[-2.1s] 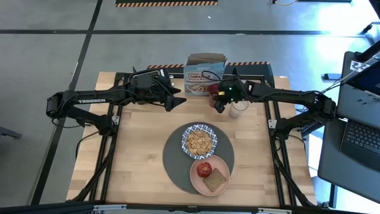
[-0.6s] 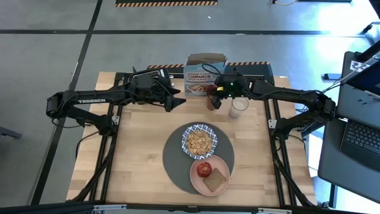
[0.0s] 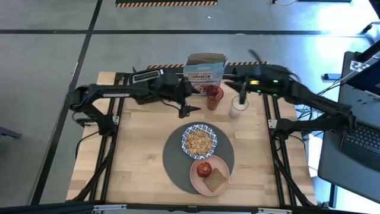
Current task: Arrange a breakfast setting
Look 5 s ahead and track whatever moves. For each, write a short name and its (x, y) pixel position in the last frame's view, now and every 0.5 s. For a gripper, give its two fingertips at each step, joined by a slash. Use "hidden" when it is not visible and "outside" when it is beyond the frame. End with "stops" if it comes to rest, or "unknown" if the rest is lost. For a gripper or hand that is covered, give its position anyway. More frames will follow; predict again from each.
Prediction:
gold spoon: (212, 95) (212, 95) hidden hidden hidden hidden hidden (199, 97) (190, 113) (181, 129) (178, 138)
robot's left gripper: (200, 93)/(200, 108) (210, 91)/(210, 101) (212, 94)/(213, 103) (215, 98)/(216, 103) (215, 100)/(215, 101) (216, 100)/(216, 100) (220, 96)/(220, 96) (204, 105)/(204, 105) (176, 136)/(176, 136) (175, 158)/(175, 158) (178, 148)/(178, 148)
robot's right gripper: (224, 82)/(225, 79) (241, 79)/(242, 76) (239, 83)/(241, 80) (239, 86)/(240, 83) (239, 88)/(240, 85) (239, 89)/(240, 86) (239, 90)/(240, 87) (239, 92)/(240, 88) (240, 93)/(241, 90) (240, 98)/(241, 94) (241, 98)/(242, 94)

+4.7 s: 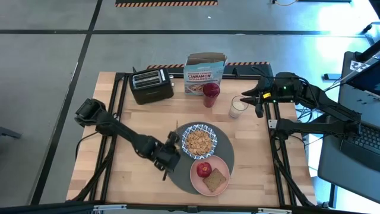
gold spoon: (177, 136) (178, 139) (179, 143) stops
robot's left gripper: (176, 151)/(176, 151) (179, 150)/(179, 150) (178, 157)/(178, 157) (179, 157)/(178, 157) (179, 157)/(178, 157) (179, 155)/(178, 158) (179, 148)/(177, 153) (186, 92)/(188, 97) (168, 62)/(169, 69) (126, 60)/(126, 65) (120, 79)/(119, 82)
robot's right gripper: (241, 99)/(242, 95) (241, 97)/(242, 94) (242, 98)/(243, 94) (242, 98)/(243, 95) (242, 98)/(243, 95) (242, 98)/(243, 95) (241, 99)/(242, 96) (243, 90)/(242, 85) (293, 73)/(295, 67) (327, 81)/(330, 76) (315, 91)/(317, 87)

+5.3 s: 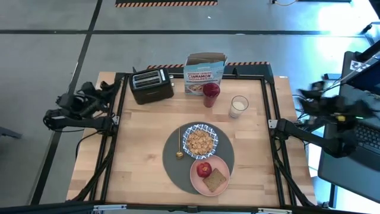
robot's left gripper: (121, 82)/(121, 85) (138, 95)/(138, 97) (145, 103)/(145, 104) (149, 110)/(149, 112) (150, 111)/(151, 115) stops
robot's right gripper: (299, 93)/(300, 89) (260, 99)/(260, 96) (253, 103)/(253, 99) (237, 122)/(237, 119) (234, 138)/(234, 134) (235, 142)/(234, 139) stops

